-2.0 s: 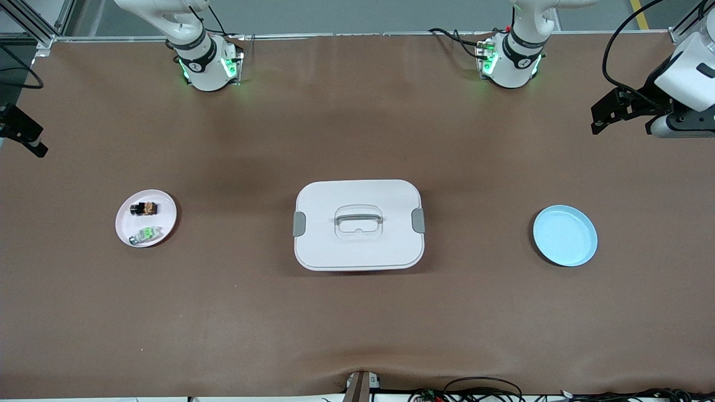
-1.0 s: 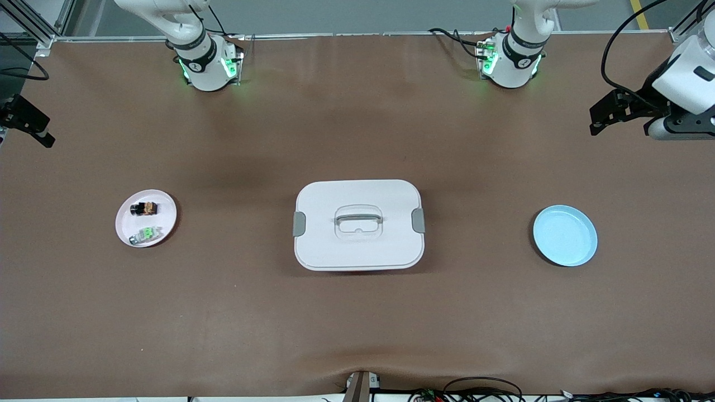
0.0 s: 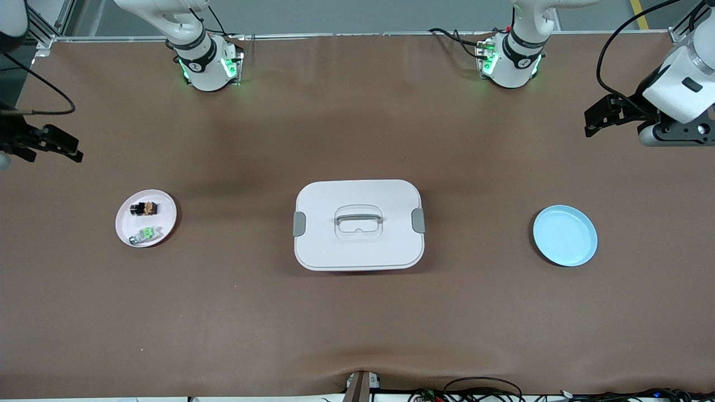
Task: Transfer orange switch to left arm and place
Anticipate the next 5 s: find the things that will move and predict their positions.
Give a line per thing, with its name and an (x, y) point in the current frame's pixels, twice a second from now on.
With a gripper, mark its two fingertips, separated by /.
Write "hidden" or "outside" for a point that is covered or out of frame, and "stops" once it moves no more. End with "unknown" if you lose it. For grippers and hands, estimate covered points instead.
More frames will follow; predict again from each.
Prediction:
black and orange switch: (143, 209) (143, 209) (143, 209) (143, 209) (143, 209) (143, 209) (143, 209) (143, 209) (143, 209) (146, 203) (158, 179)
robot's right gripper: (37, 159)/(80, 159) (65, 180)/(102, 180) (88, 196)/(122, 194) (103, 205)/(135, 202) (114, 203)/(144, 200) (123, 207)/(151, 205) (127, 209)/(155, 207) (129, 209)/(157, 207) (134, 210)/(155, 208) (132, 207)/(154, 205) (130, 180)/(153, 179)

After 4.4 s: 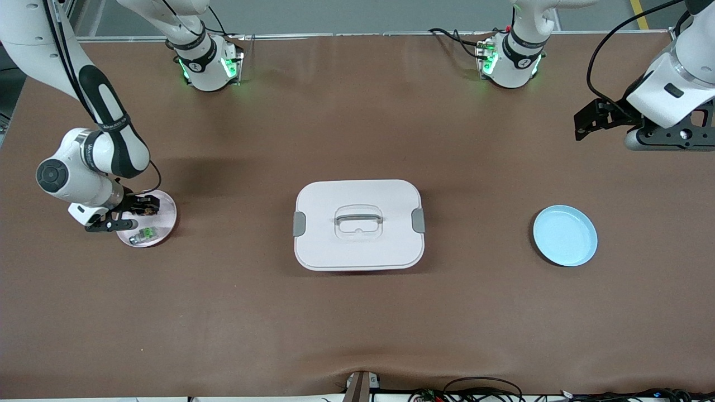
black and orange switch: (143, 209) (155, 185) (167, 162) (179, 139) (251, 116) (326, 111) (359, 116) (375, 119) stops
robot's left gripper: (579, 137)/(626, 138) (578, 137)/(626, 138) (578, 137)/(626, 138) (543, 129)/(586, 132) (477, 100)/(514, 104) (426, 89)/(462, 94) (382, 94)/(418, 99) (379, 83)/(413, 89) (380, 95)/(405, 100) (365, 97)/(387, 103) (363, 106)/(377, 110)
robot's right gripper: (134, 210)/(155, 208) (130, 190)/(151, 188) (133, 156)/(158, 157) (157, 134)/(185, 138) (235, 100)/(261, 111) (314, 95)/(335, 112) (356, 105)/(370, 128) (372, 104)/(384, 127) stops

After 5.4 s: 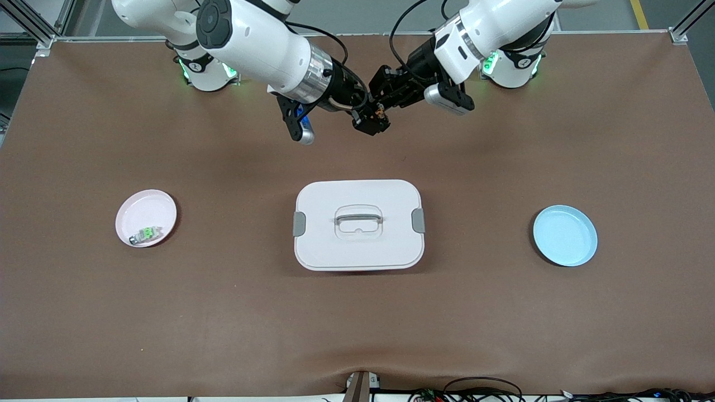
black and orange switch: (379, 116) (382, 117) (397, 136) (447, 167) (498, 197) (535, 205) (557, 214) (560, 226) (564, 232) stops
robot's left gripper: (363, 107)/(374, 111) (365, 109)/(377, 113) (381, 122)/(393, 127) (442, 162)/(455, 165) (488, 186)/(501, 188) (531, 192)/(545, 197) (564, 203)/(575, 212) (570, 219)/(577, 231) (572, 225)/(577, 236) (575, 224)/(589, 248) (594, 220)/(620, 247)
robot's right gripper: (373, 104)/(386, 126) (374, 105)/(387, 128) (369, 104)/(386, 135) (326, 91)/(353, 115) (265, 80)/(296, 95) (198, 102)/(232, 106) (127, 126)/(164, 123) (91, 129)/(128, 129) (66, 137)/(104, 139) (59, 146)/(98, 148) (52, 147)/(91, 151)

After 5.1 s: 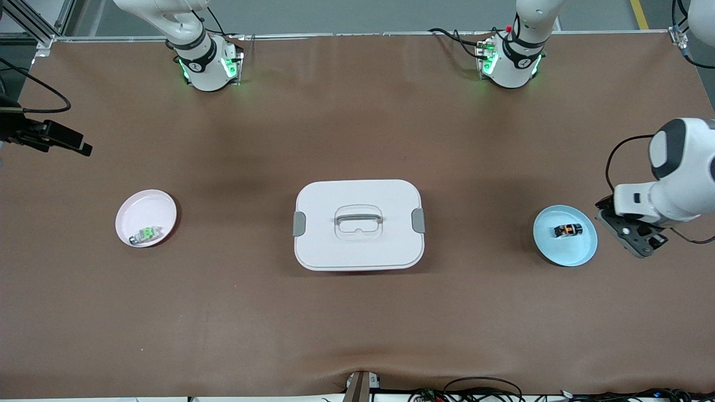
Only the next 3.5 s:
robot's left gripper: (599, 219)/(626, 245) (626, 217)/(665, 235) (627, 213)/(670, 217) (627, 208)/(671, 207) (615, 198)/(663, 198) (601, 159)/(649, 159) (592, 136)/(640, 137) (600, 123)/(649, 123)
robot's right gripper: (51, 148)/(89, 151) (42, 149)/(80, 154) (20, 151)/(64, 157) (17, 153)/(62, 158) (17, 156)/(63, 161) (15, 157)/(62, 160) (26, 156)/(70, 158) (30, 147)/(74, 150)

